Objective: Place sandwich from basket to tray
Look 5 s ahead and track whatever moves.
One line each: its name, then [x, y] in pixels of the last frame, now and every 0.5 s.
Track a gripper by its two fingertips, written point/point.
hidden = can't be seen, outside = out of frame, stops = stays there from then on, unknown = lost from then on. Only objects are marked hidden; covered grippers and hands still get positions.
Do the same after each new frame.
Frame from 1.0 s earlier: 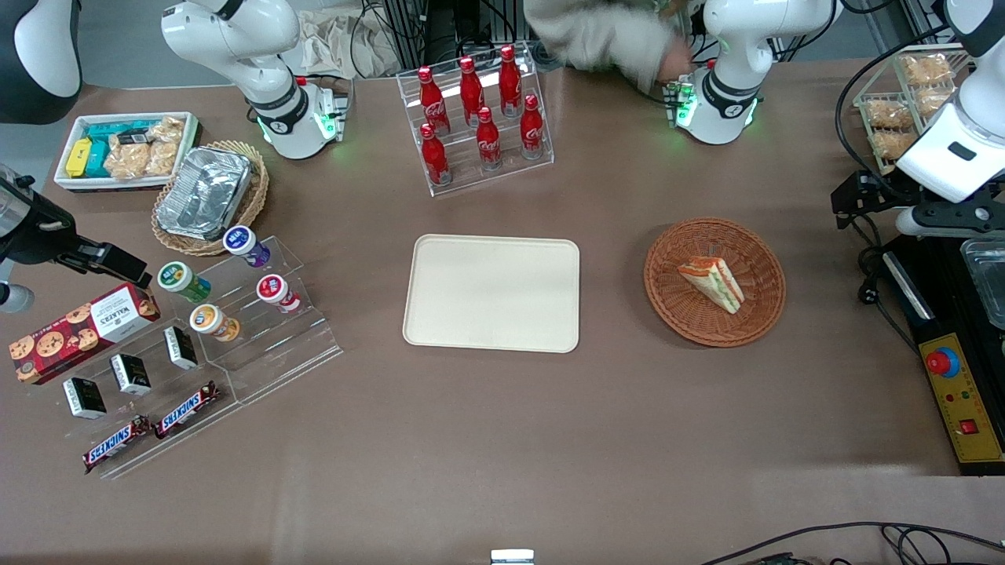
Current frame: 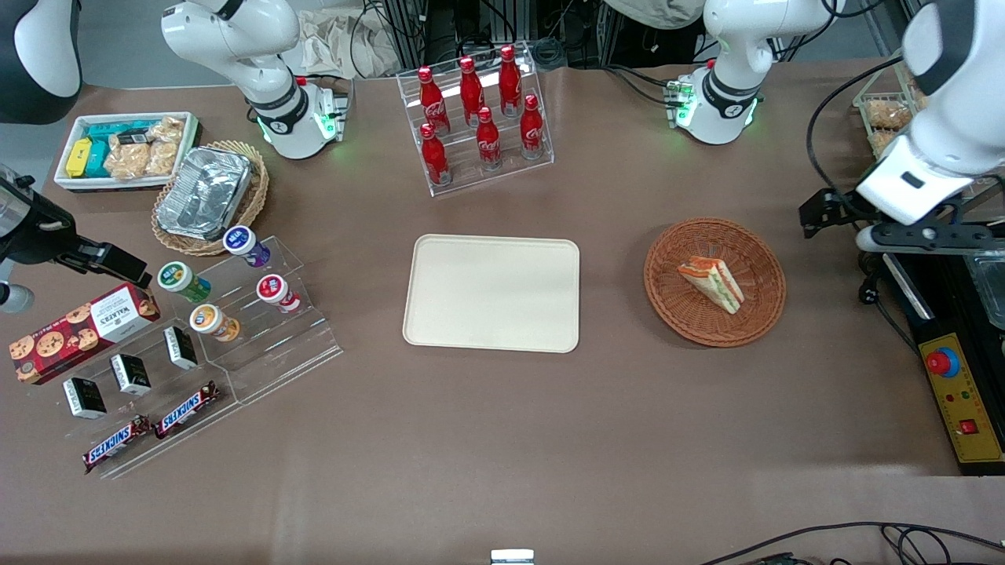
wrapped triangular sandwich: [713, 282] [713, 282] [713, 282] [713, 282] [712, 283] [713, 285] [729, 281] [763, 265] [782, 253] [733, 253] [634, 283]
gripper: [807, 233]/[869, 234] [769, 241]/[820, 234] [727, 267]/[764, 243] [706, 284]/[737, 261] [694, 291]/[723, 269] [702, 290]/[713, 281] [718, 281]/[724, 276] [757, 265]/[764, 259] [774, 245]/[783, 241] [721, 237]/[731, 234] [616, 262]/[625, 261]

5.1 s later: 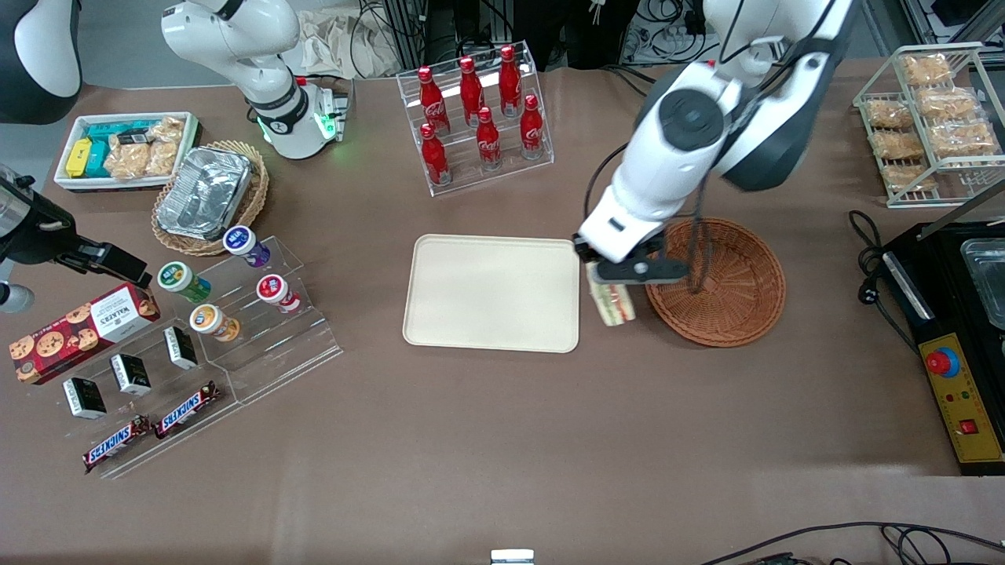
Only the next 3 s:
wrapped triangular sandwich: [609, 290] [564, 297] [558, 306] stops
gripper: [596, 268]/[605, 268] [554, 280]/[561, 280] [552, 290]/[559, 292] [550, 295]/[559, 297] [551, 298]/[588, 307] [637, 302]/[688, 306] [760, 283]/[816, 283]

